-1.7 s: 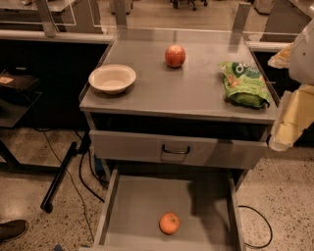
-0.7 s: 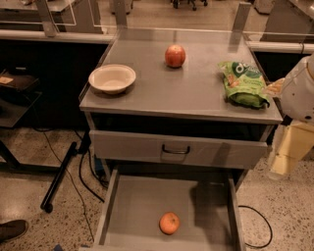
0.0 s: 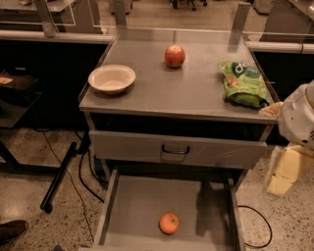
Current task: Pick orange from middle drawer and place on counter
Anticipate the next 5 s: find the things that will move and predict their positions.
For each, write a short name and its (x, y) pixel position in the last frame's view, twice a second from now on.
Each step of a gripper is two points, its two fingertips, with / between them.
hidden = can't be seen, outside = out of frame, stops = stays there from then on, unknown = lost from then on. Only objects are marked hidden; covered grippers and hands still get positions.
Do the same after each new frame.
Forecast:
robot gripper with yellow fingers: (271, 196)/(260, 112) (261, 214)/(251, 134) (250, 231)/(242, 156) (238, 235)/(234, 166) (225, 239)/(226, 176) (215, 243)/(220, 184) (210, 246)/(218, 188) (204, 249)/(214, 195) (194, 249)/(205, 202) (184, 249)/(197, 206) (177, 249)/(191, 205)

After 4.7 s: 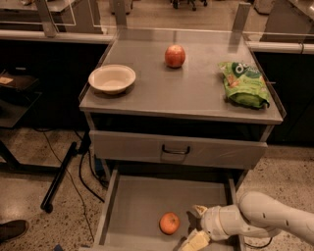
robot gripper with yellow fingers: (181, 249)/(194, 207) (176, 248)/(189, 204) (171, 245)/(184, 200) (167, 243)/(181, 198) (166, 243)/(180, 199) (165, 244)/(178, 201) (163, 247)/(175, 205) (160, 249)/(173, 207) (158, 245)/(173, 206) (158, 240)/(169, 214) (158, 237)/(167, 215)

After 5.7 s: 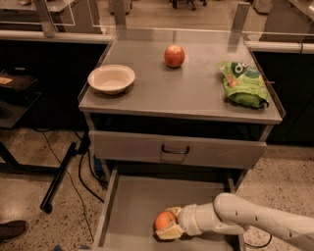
orange: (165, 223) (167, 219) (169, 215) (169, 210) (169, 205) (168, 199) (169, 185) (172, 168) (174, 158) (178, 138) (182, 115)
robot gripper with yellow fingers: (156, 233)/(166, 211) (156, 230)/(167, 207) (158, 226)/(169, 203) (157, 221)/(169, 198) (156, 216)/(168, 192) (155, 211)/(168, 186) (155, 197)/(168, 173) (157, 180)/(172, 156) (159, 170)/(174, 146) (162, 149)/(178, 126) (165, 125)/(183, 103)

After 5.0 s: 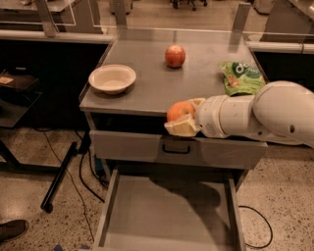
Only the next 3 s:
orange: (182, 115) (180, 109) (175, 89) (166, 84) (163, 83) stops
robot gripper with yellow fingers: (165, 125)/(183, 103) (163, 119)/(181, 97) (159, 101)/(177, 78) (153, 96)/(169, 75) (150, 94)/(165, 74) stops

